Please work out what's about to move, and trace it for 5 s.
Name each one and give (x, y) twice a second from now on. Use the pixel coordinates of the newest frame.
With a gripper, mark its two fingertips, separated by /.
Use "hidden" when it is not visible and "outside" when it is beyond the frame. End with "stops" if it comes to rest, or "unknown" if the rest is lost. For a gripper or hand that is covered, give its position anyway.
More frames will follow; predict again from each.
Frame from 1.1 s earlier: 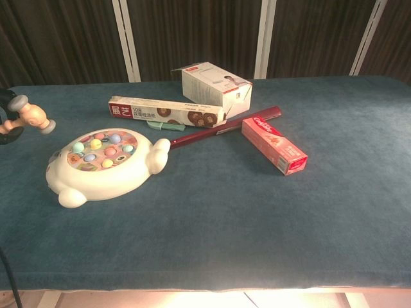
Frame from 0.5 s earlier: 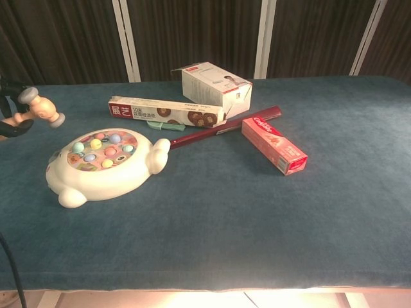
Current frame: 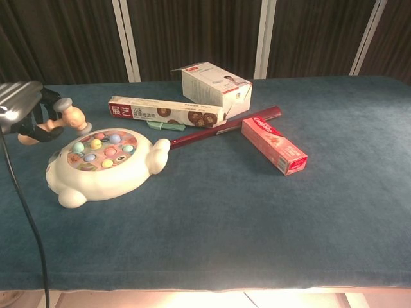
peach toy hammer with grey ends: (58, 123) (59, 132) (64, 129) (70, 122) (75, 128) (77, 126) (28, 136) (10, 160) (8, 172) (8, 175) (8, 178)
robot gripper: (61, 130)/(55, 117) (60, 142)/(56, 127) (64, 140)/(61, 124) (74, 130)/(68, 116) (79, 136)/(73, 123) (80, 134)/(74, 120) (31, 145)/(25, 131) outside outside outside outside

